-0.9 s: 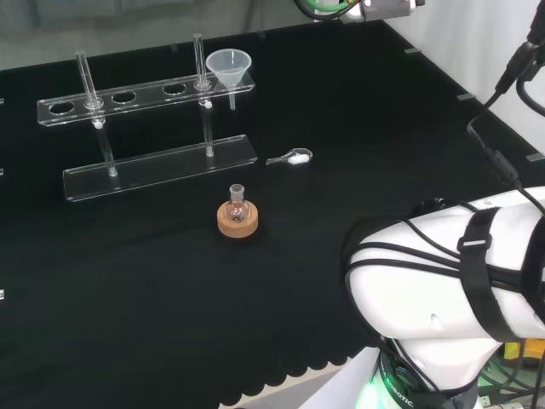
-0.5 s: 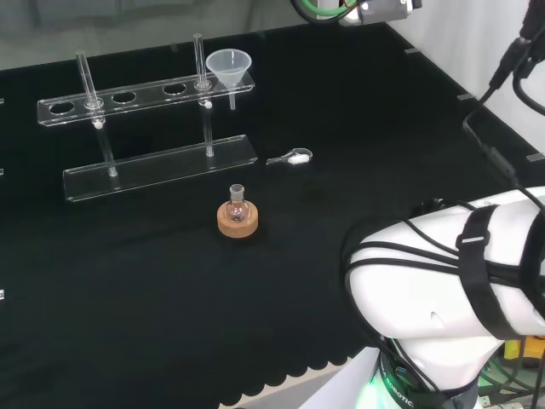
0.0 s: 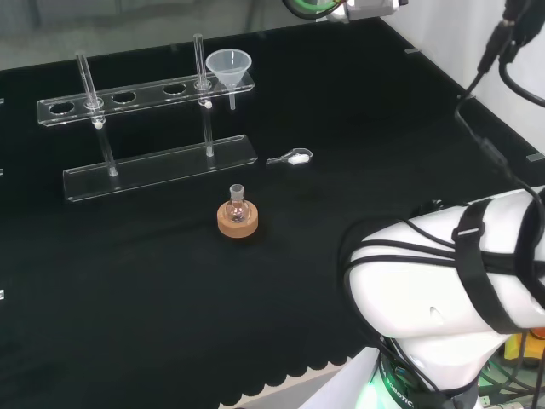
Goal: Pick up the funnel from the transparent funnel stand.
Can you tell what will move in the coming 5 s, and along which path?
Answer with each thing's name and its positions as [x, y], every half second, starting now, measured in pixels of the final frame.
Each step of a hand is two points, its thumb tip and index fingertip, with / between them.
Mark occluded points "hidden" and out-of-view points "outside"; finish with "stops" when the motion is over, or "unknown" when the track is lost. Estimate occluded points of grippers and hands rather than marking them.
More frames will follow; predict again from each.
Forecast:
robot hand: outside outside outside [249, 16]/[290, 8] [227, 36]/[270, 20] [213, 60]/[252, 33] [206, 74]/[243, 42] [213, 79]/[239, 45] [221, 82]/[238, 47] stops

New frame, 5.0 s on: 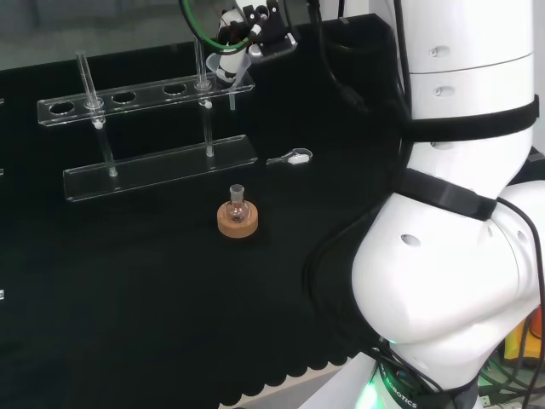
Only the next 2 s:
translucent plastic funnel: [229, 72] [229, 72] [229, 72] [232, 67] [230, 40]
robot hand: [224, 83]/[235, 49] [222, 84]/[233, 49] [221, 84]/[232, 49] [224, 89]/[228, 46] [224, 65]/[227, 20]

